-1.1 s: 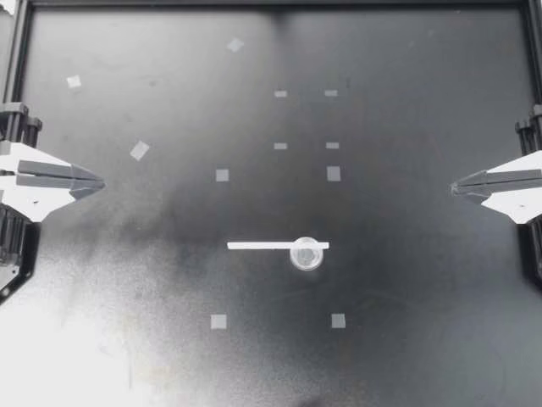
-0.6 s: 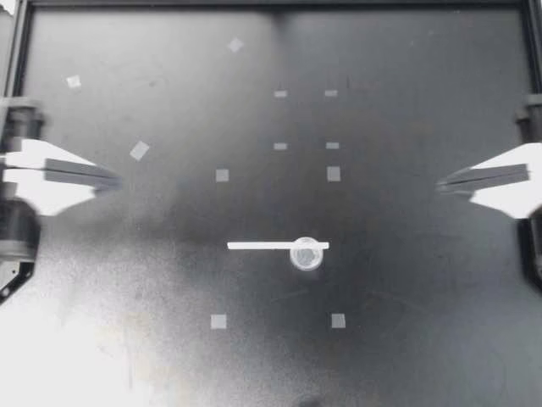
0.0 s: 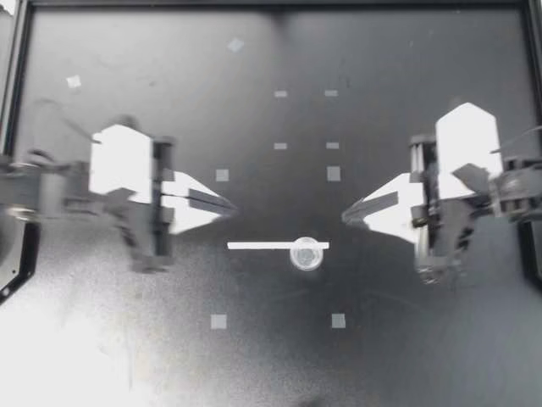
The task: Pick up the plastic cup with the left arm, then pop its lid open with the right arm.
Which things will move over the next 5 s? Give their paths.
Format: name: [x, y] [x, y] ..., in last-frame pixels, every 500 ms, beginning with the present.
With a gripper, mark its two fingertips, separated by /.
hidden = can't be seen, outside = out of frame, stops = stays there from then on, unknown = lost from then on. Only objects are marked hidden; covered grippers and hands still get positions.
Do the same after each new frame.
clear plastic cup: [306, 254] [306, 254] [306, 254] [306, 254] [306, 254] [298, 256] [296, 257] [299, 253] [296, 228] [292, 213] [292, 213]
clear round lid: [307, 254] [307, 254] [307, 254] [307, 254] [307, 254] [307, 256] [307, 257] [309, 254] [303, 228] [296, 213] [314, 238]
robot's left gripper: [229, 208]/[229, 208] [250, 220]/[250, 223] [260, 205]/[264, 248] [273, 228]/[275, 270] [289, 231]/[291, 273] [294, 231]/[296, 273] [292, 233]/[294, 274] [294, 245]/[294, 262] [292, 213]/[292, 234] [280, 197]/[281, 219] [284, 197]/[286, 219]
robot's right gripper: [352, 214]/[352, 214] [334, 232]/[334, 232] [325, 239]/[325, 239] [318, 241]/[318, 241] [318, 246]/[318, 246] [322, 249]/[322, 249] [323, 249]/[323, 249] [327, 247]/[327, 247] [382, 202]/[380, 194] [333, 210]/[325, 206] [346, 199]/[322, 196]

